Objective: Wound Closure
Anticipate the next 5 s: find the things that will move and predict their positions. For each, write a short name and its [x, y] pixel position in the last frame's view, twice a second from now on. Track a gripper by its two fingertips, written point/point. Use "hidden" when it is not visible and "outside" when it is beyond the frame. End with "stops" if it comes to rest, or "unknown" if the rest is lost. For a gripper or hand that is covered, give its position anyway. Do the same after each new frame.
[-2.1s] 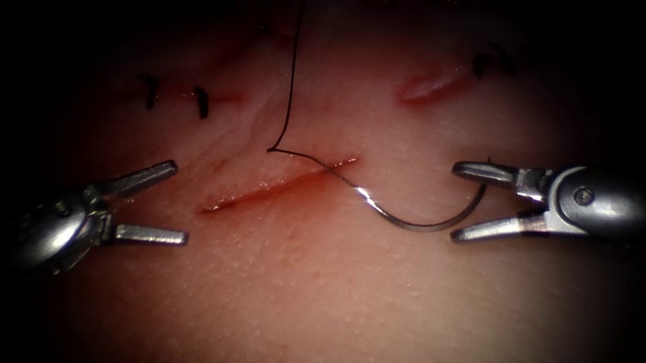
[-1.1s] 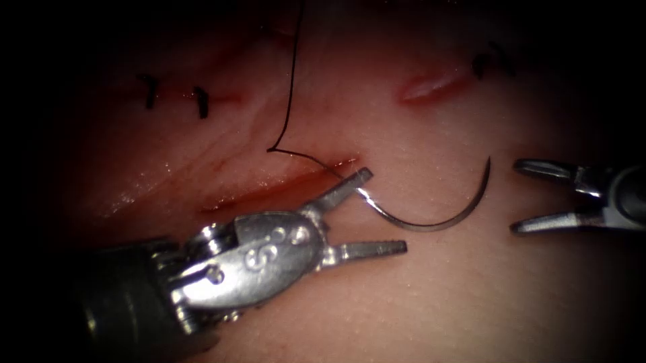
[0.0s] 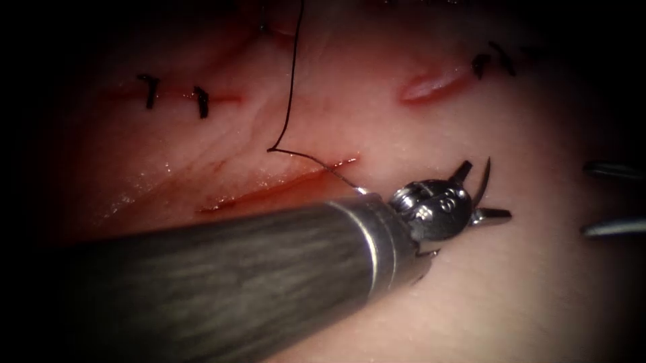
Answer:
curved suture needle: [428, 210] [426, 173] [375, 186] [289, 207] [270, 196] [282, 201] [294, 205] [305, 194] [316, 174] [326, 153] [319, 144]
black suture thread: [291, 109] [327, 52] [320, 40] [273, 53] [274, 48] [290, 48] [306, 48] [313, 42] [313, 31] [313, 20] [303, 16]
left gripper: [468, 163]/[510, 215] [503, 165]/[514, 178] [457, 195]/[463, 213] [372, 254]/[368, 276] [334, 271]/[325, 292] [341, 284]/[331, 304] [348, 296]/[336, 317] [341, 266]/[334, 307] [324, 207]/[328, 281] [307, 147]/[321, 256] [314, 160]/[324, 241]
right gripper: [585, 167]/[582, 232] [577, 165]/[574, 230] [567, 158]/[562, 221] [508, 134]/[499, 205] [396, 112]/[384, 191] [350, 111]/[336, 182] [303, 111]/[289, 174] [289, 104]/[276, 153] [296, 92]/[287, 124] [304, 81]/[298, 96] [307, 84]/[297, 111]

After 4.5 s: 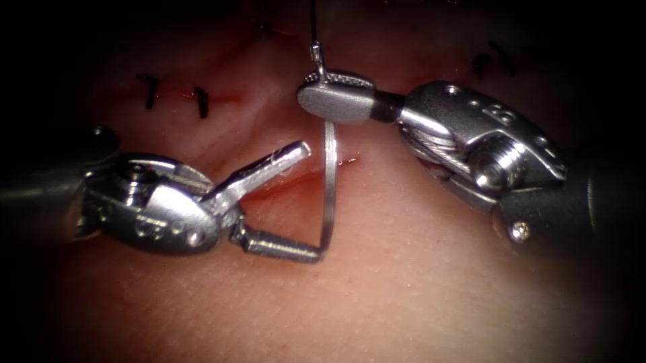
curved suture needle: [326, 153] [319, 144] [311, 134] [304, 125] [317, 163] [322, 169] [325, 167] [328, 165] [281, 158] [230, 149] [217, 141]
black suture thread: [313, 20] [303, 16] [293, 11] [283, 7] [305, 24] [313, 27] [318, 30] [324, 33] [305, 50] [283, 70] [270, 85]
left gripper: [307, 147]/[321, 256] [314, 160]/[324, 241] [320, 173]/[327, 225] [327, 187]/[330, 210] [340, 221]/[343, 243] [344, 228]/[346, 250] [281, 234]/[289, 278] [218, 241]/[231, 307] [220, 234]/[229, 274] [237, 226]/[240, 236] [251, 229]/[253, 238]
right gripper: [304, 81]/[298, 96] [307, 84]/[297, 111] [310, 88]/[296, 126] [313, 92]/[296, 141] [311, 94]/[294, 142] [300, 100]/[283, 147] [289, 101]/[278, 137] [278, 103]/[273, 127] [229, 100]/[228, 123] [180, 96]/[181, 119] [170, 89]/[170, 112]

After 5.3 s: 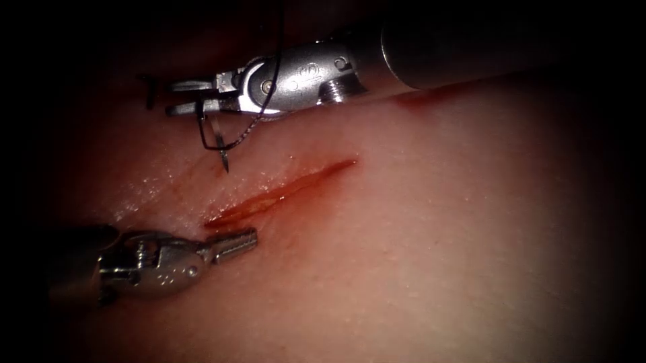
curved suture needle: [213, 137] [217, 134] [218, 144] [229, 175] [236, 205] [239, 209] [246, 208] [247, 210] [248, 214] [247, 233] [247, 235]
black suture thread: [266, 93] [266, 103] [271, 119] [281, 143] [290, 164] [293, 169] [304, 169] [306, 169] [308, 169] [303, 180] [303, 183]
left gripper: [254, 233]/[256, 242] [245, 238]/[247, 248] [240, 238]/[242, 248] [236, 239]/[238, 249] [230, 238]/[232, 248] [225, 237]/[227, 248] stops
right gripper: [170, 87]/[168, 110] [173, 91]/[172, 114] [174, 106]/[176, 127] [186, 136]/[187, 157] [194, 165]/[194, 188] [198, 174]/[197, 199] [211, 170]/[210, 195] [212, 173]/[211, 198] [214, 178]/[213, 203] [215, 216]/[218, 237] [217, 218]/[220, 239]

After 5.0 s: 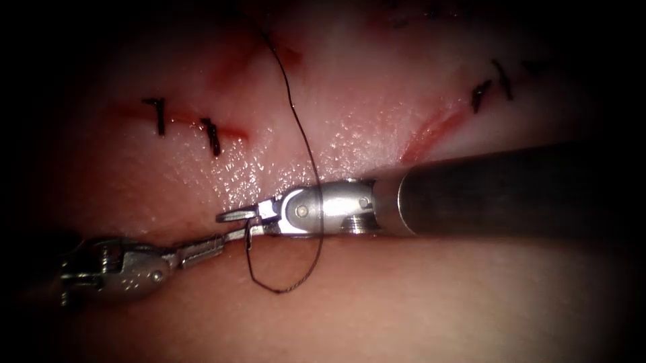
curved suture needle: [247, 235] [244, 208] [246, 188] [245, 174] [243, 165] [235, 152] [213, 138] [201, 139] [208, 152] [215, 164] [219, 171]
black suture thread: [303, 183] [291, 172] [300, 156] [304, 151] [305, 147] [299, 118] [245, 58] [179, 29] [186, 27] [192, 25] [192, 27]
left gripper: [221, 238]/[223, 249] [242, 242]/[244, 253] [255, 242]/[257, 252] [257, 240]/[259, 250] [257, 239]/[259, 249] [256, 239]/[258, 249] [253, 240]/[255, 251] [248, 242]/[251, 253] [244, 244]/[247, 255] [241, 246]/[243, 257] [240, 249]/[242, 259]
right gripper: [217, 218]/[220, 239] [213, 185]/[216, 206] [212, 164]/[215, 186] [208, 146]/[211, 169] [205, 135]/[209, 158] [194, 122]/[197, 145] [164, 103]/[166, 122] [145, 99]/[147, 113] [157, 119]/[157, 132] [168, 137]/[167, 148] [175, 152]/[174, 160]

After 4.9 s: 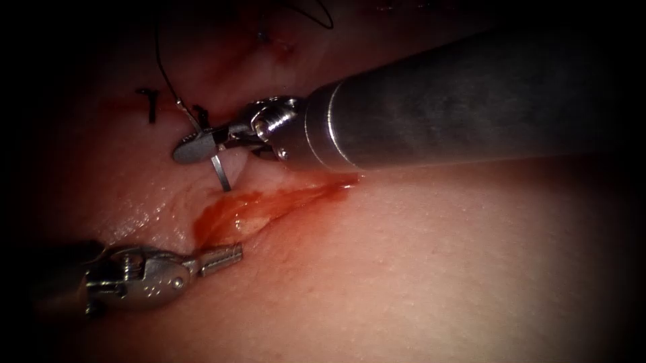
curved suture needle: [218, 168] [223, 183] [228, 201] [234, 214] [234, 206] [232, 194] [232, 190] [228, 186] [237, 216] [244, 214] [243, 204]
black suture thread: [192, 26] [192, 30] [213, 43] [231, 56] [230, 56] [225, 47] [223, 42] [230, 36] [252, 58] [271, 59] [272, 57]
left gripper: [240, 248]/[242, 258] [241, 252]/[243, 261] [240, 256]/[242, 264] [238, 256]/[240, 265] [236, 250]/[238, 259] [235, 245]/[237, 256] [233, 244]/[236, 255] [232, 245]/[234, 256] [233, 248]/[235, 259] [232, 256]/[234, 266] [239, 232]/[248, 287]
right gripper: [174, 148]/[173, 157] [181, 165]/[182, 172] [189, 191]/[190, 198] [196, 196]/[195, 208] [196, 171]/[196, 203] [191, 134]/[191, 180] [182, 106]/[178, 154] [178, 122]/[175, 142] [190, 161]/[187, 172] [208, 155]/[206, 181] [272, 117]/[276, 152]

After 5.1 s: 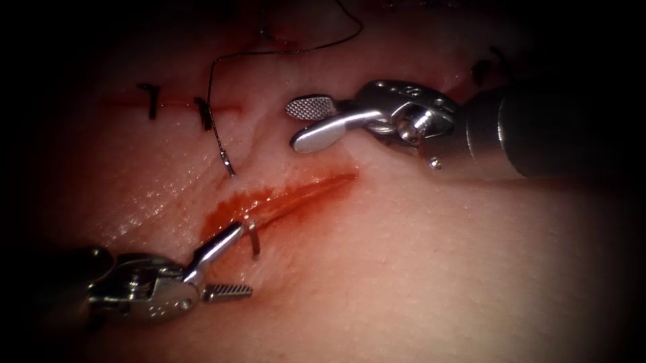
curved suture needle: [242, 202] [240, 198] [239, 195] [238, 231] [224, 246] [238, 226] [260, 199] [282, 171] [292, 186] [291, 196] [292, 193]
black suture thread: [272, 56] [269, 53] [266, 49] [297, 89] [296, 112] [283, 113] [270, 110] [256, 107] stops
left gripper: [241, 226]/[251, 291] [251, 221]/[259, 263] [260, 216]/[267, 235] [263, 236]/[267, 255] [250, 258]/[252, 278] [264, 244]/[267, 264] [286, 221]/[290, 240] [309, 198]/[313, 217] [318, 212]/[320, 231] [317, 221]/[319, 239] [309, 214]/[308, 253]
right gripper: [287, 108]/[293, 145] [305, 95]/[306, 136] [322, 81]/[320, 126] [327, 113]/[325, 130] [319, 159]/[318, 169] [312, 159]/[312, 172] [305, 148]/[307, 164] [299, 137]/[302, 155] [277, 158]/[280, 175] [260, 173]/[262, 188] [260, 173]/[259, 184]

